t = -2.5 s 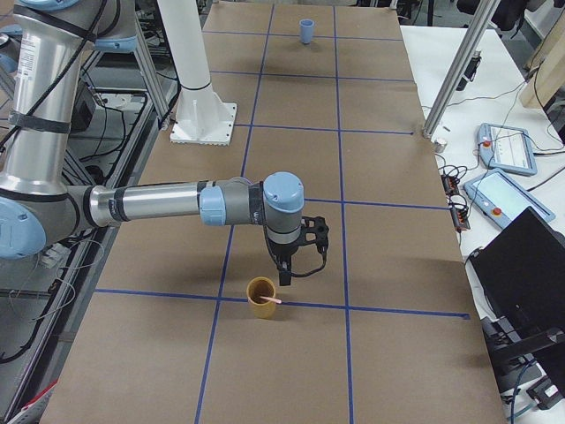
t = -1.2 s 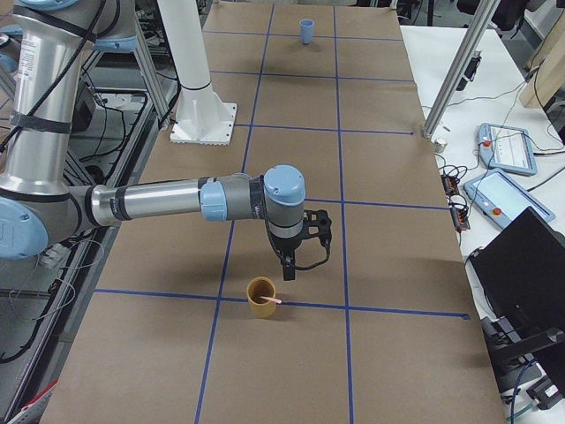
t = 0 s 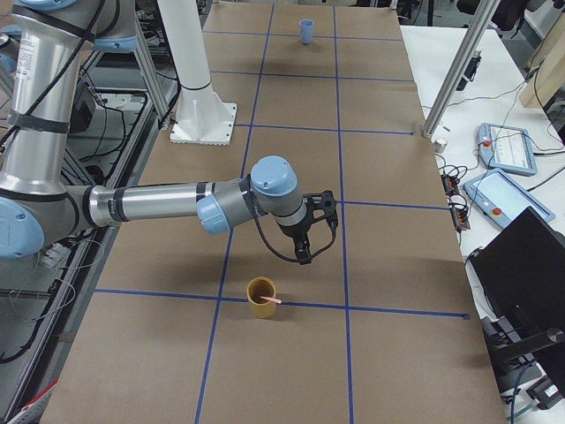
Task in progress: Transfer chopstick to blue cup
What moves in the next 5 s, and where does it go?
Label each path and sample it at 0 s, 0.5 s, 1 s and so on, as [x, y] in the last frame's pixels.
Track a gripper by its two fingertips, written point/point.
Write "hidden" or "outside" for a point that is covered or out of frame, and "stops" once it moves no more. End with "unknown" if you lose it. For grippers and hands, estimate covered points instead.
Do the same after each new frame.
blue cup: [306, 31] [306, 31] [306, 31] [309, 31] [314, 41] [319, 66] [320, 91] [303, 117] [299, 116] [295, 115] [293, 117]
robot's left gripper: [328, 1]/[323, 7] [317, 14]/[313, 20] [312, 21]/[309, 27] [311, 28]/[310, 28] [320, 26]/[320, 26] [333, 40]/[333, 41] [321, 86]/[321, 86] [303, 109]/[303, 110] [299, 112]/[299, 113] [296, 107]/[296, 108] [294, 110]/[294, 111]

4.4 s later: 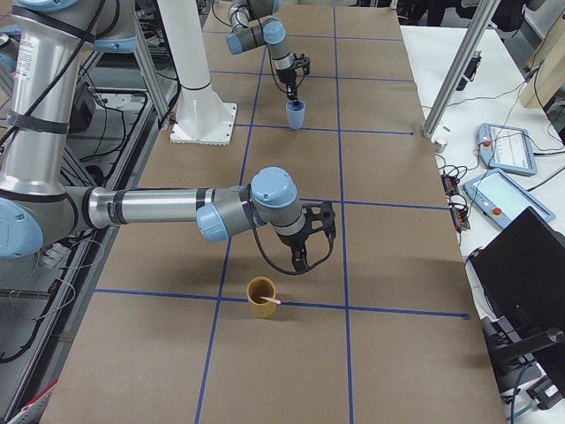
robot's left gripper: [297, 107]/[297, 108] [294, 110]/[294, 111] [295, 103]/[294, 108] [316, 72]/[311, 81] [340, 34]/[331, 43] [351, 4]/[340, 12] stops
robot's right gripper: [302, 238]/[305, 267] [302, 238]/[305, 267] [303, 237]/[306, 267] [303, 237]/[306, 267] [290, 259]/[287, 290] [273, 282]/[268, 315] [275, 283]/[268, 314] [282, 284]/[275, 312] [283, 290]/[280, 303] [284, 293]/[283, 299] [287, 292]/[286, 296]

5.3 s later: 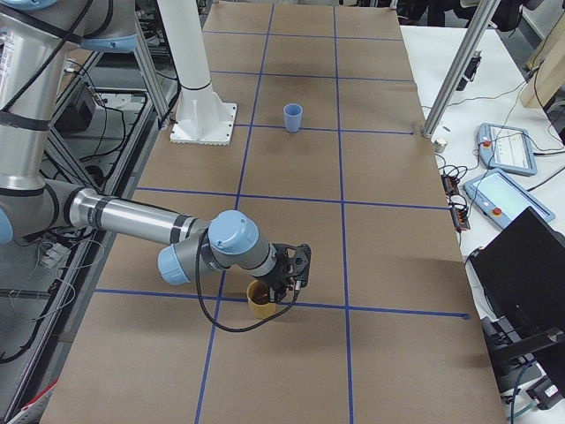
pink chopstick: [270, 295] [272, 290] [273, 285] [285, 267] [308, 237] [328, 197] [339, 130] [334, 104] [323, 97] [313, 95] [304, 99]
robot's left gripper: outside/[341, 8] [351, 0]/[340, 8] [351, 1]/[340, 9] outside/[338, 5] outside outside stops
robot's right gripper: [290, 286]/[290, 289] [292, 268]/[292, 271] [296, 268]/[296, 272] [308, 259]/[308, 262] [326, 240]/[326, 243] [353, 183]/[353, 186] [361, 115]/[360, 118] [352, 92]/[351, 94] [334, 84]/[333, 86] [326, 83]/[324, 84] [315, 88]/[314, 89]

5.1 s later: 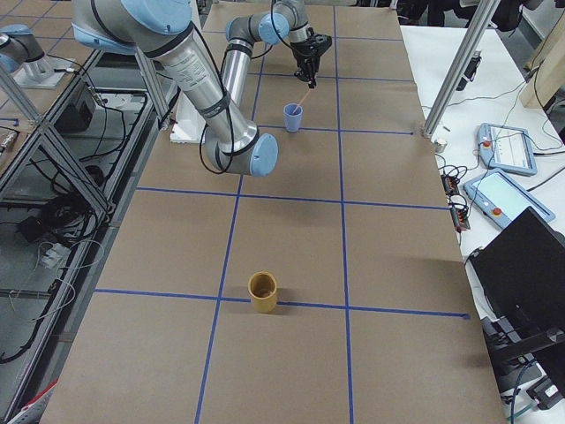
pink chopstick: [302, 101] [299, 108] [298, 112] [298, 112] hidden hidden [298, 112] stops
robot's right gripper: [313, 89]/[312, 91] [311, 94]/[310, 95] [317, 82]/[307, 93] [341, 83]/[332, 98] [361, 126]/[360, 145] [345, 190]/[348, 214] [297, 252]/[294, 281] [277, 272]/[271, 303] [284, 285]/[279, 317] [291, 284]/[285, 316] [292, 283]/[287, 315]

